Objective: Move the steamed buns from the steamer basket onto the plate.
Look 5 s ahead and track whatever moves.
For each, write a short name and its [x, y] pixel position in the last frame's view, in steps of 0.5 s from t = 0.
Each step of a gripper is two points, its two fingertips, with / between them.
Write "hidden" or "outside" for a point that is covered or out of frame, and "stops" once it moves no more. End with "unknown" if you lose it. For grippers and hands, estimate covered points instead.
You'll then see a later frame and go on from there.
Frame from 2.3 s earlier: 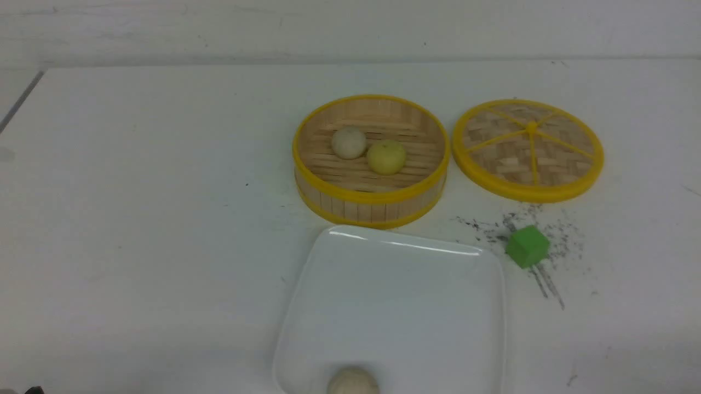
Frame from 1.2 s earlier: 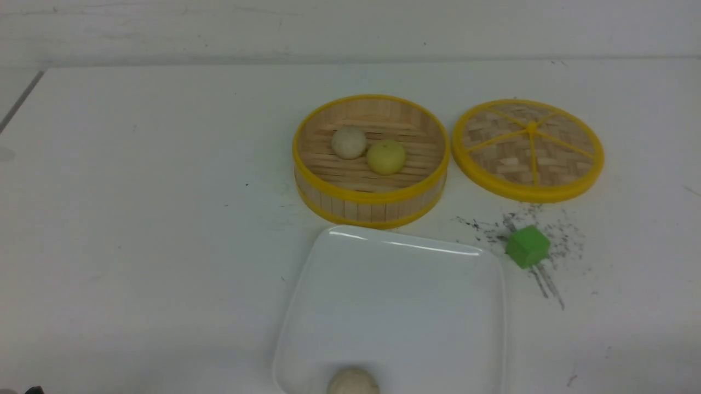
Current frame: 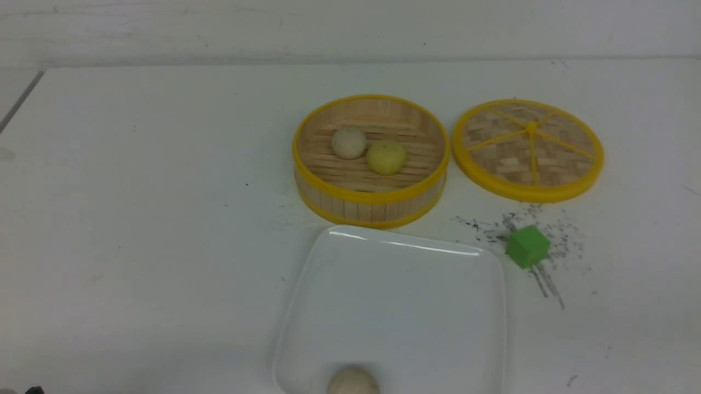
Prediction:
robot's left gripper: outside outside outside [10, 373]/[36, 363] outside/[8, 302] [0, 334]/[32, 325] [30, 333]/[60, 327] [36, 336]/[67, 331] [36, 335]/[68, 332] [44, 345]/[76, 342] [44, 345]/[76, 342]
robot's right gripper: outside outside outside outside outside outside [459, 60]/[474, 53] [424, 112]/[441, 101] [382, 156]/[397, 137] [388, 164]/[403, 143] [392, 144]/[392, 143]

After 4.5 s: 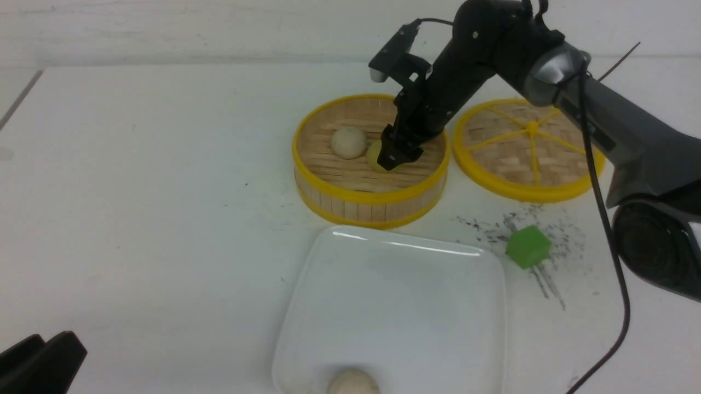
yellow steamed bun: [386, 155] [387, 153] [410, 89] [431, 14] [466, 170] [488, 342] [451, 349] [463, 364] [468, 373] stops
robot's right gripper: [388, 164]/[403, 143] [392, 144]/[392, 143] [408, 100]/[408, 99] outside [494, 104]/[495, 103] [490, 330]/[490, 330] [454, 335]/[455, 334] [457, 350]/[468, 334] [422, 215]/[442, 179] outside outside

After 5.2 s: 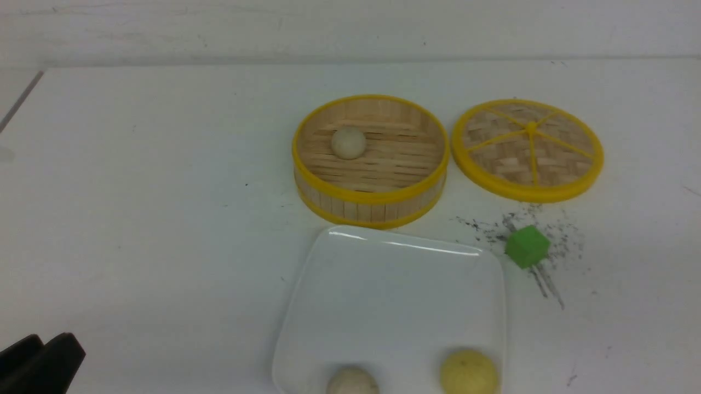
robot's left gripper: [41, 346]/[74, 344] [41, 346]/[74, 345] [41, 345]/[75, 345] [43, 345]/[76, 344] [49, 343]/[82, 343] [50, 342]/[82, 341] [43, 326]/[75, 324] [128, 90]/[153, 86] [318, 49]/[326, 45] [282, 17]/[291, 16] [273, 21]/[282, 18]
robot's right gripper: outside outside [695, 293]/outside [685, 320]/[698, 312] stops

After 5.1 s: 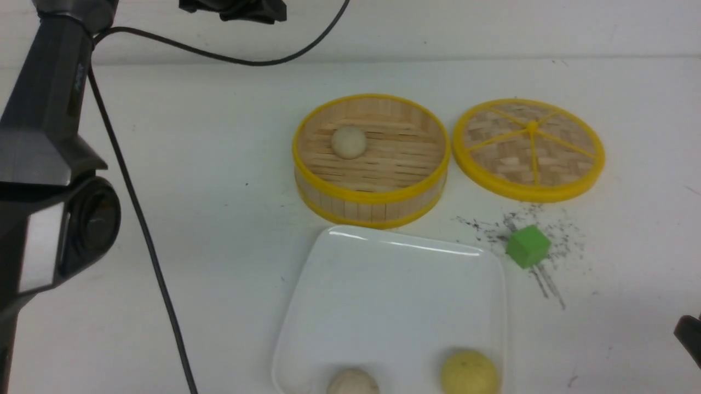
robot's left gripper: [274, 16]/[283, 13] outside outside outside [197, 6]/[213, 7] [230, 68]/[246, 68] [247, 64]/[264, 63] [271, 84]/[302, 81] [330, 110]/[355, 118] [314, 93]/[331, 105] [336, 117]/[351, 125]

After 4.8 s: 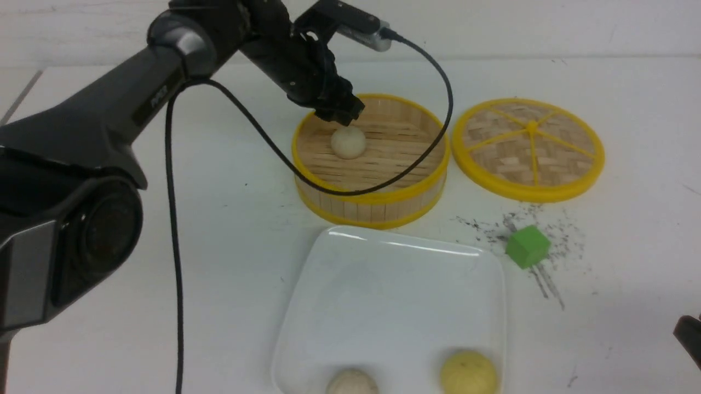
white steamed bun: [348, 141] [348, 141] [348, 141] [348, 143] [348, 144] [348, 146] [331, 107] [310, 52] [282, 157] [300, 247] [333, 293]
robot's left gripper: [333, 108]/[349, 117] [336, 112]/[356, 123] [338, 122]/[361, 133] [340, 133]/[362, 144] [343, 127]/[359, 134] [348, 135]/[349, 136] [337, 95]/[338, 96] [302, 26]/[303, 27] [280, 95]/[282, 95] [315, 258]/[316, 259] [331, 274]/[332, 274]

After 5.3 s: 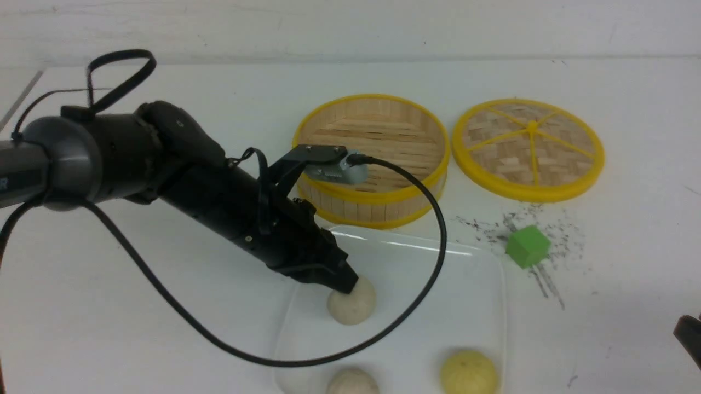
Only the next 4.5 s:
white steamed bun: [352, 300] [348, 314] stops
robot's left gripper: [348, 282]/[349, 282] [345, 288]/[351, 291] [343, 272]/[358, 280] [277, 58]/[301, 70] outside/[220, 6] [36, 33]/[72, 39] outside outside outside/[8, 320] outside

